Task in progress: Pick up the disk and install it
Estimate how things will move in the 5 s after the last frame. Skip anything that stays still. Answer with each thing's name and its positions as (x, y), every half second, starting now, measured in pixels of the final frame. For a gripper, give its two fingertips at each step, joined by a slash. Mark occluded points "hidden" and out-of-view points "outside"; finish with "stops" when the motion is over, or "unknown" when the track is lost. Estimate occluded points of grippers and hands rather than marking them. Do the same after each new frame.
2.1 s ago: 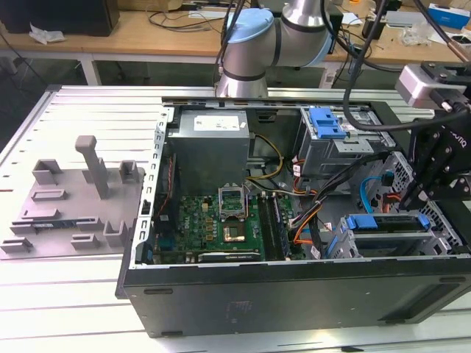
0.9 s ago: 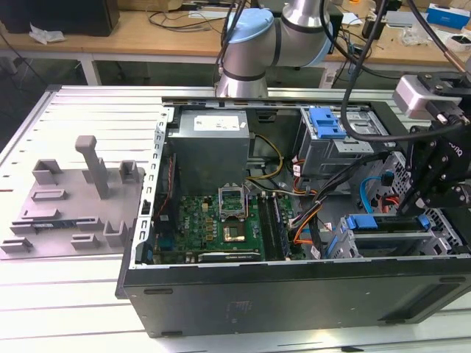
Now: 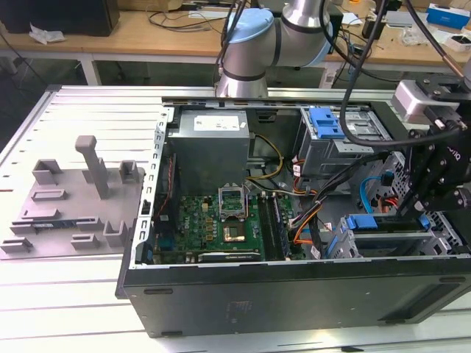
gripper: (407, 210)/(409, 214) (406, 212)/(408, 216) (405, 213)/(407, 218) (409, 199)/(418, 215) (410, 197)/(419, 213) (410, 196)/(419, 212) (410, 196)/(418, 212) (411, 191)/(420, 207) (417, 178)/(428, 191) (413, 171)/(425, 182) (395, 164)/(406, 173)

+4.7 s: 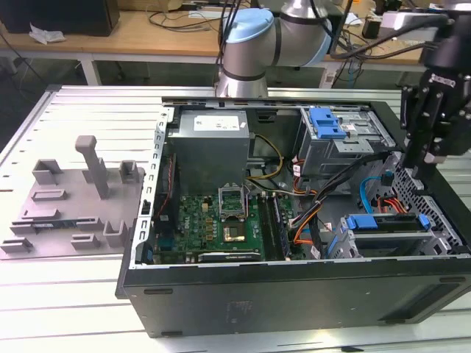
gripper: (410, 167)/(421, 177) (390, 166)/(400, 175) (388, 170)/(397, 178) (385, 171)/(394, 179) (384, 171)/(394, 179) (385, 174)/(394, 181) (382, 173)/(391, 180) (384, 175)/(387, 178) (383, 176)/(387, 179) (384, 176)/(386, 178) (386, 182)/(388, 184)

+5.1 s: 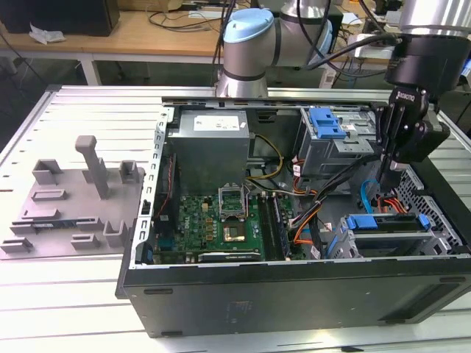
gripper: (386, 183)/(388, 185) (388, 187)/(390, 190) (392, 189)/(394, 191) (388, 188)/(390, 191) (391, 193)/(392, 196) (392, 194)/(393, 198) (394, 199)/(396, 203) (395, 201)/(396, 204) (395, 202)/(397, 205) (396, 205)/(398, 209) (396, 206)/(397, 210)

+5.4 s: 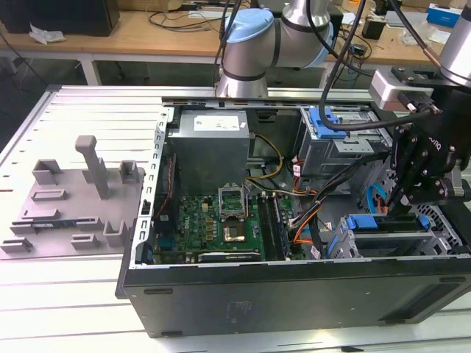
gripper: (395, 207)/(397, 210) (395, 207)/(396, 210) (395, 207)/(396, 210) (394, 208)/(396, 211) (394, 208)/(396, 212) (394, 210)/(396, 213) (393, 211)/(395, 215) (392, 214)/(394, 218) (395, 202)/(402, 214) (402, 191)/(411, 205) (406, 197)/(406, 197)

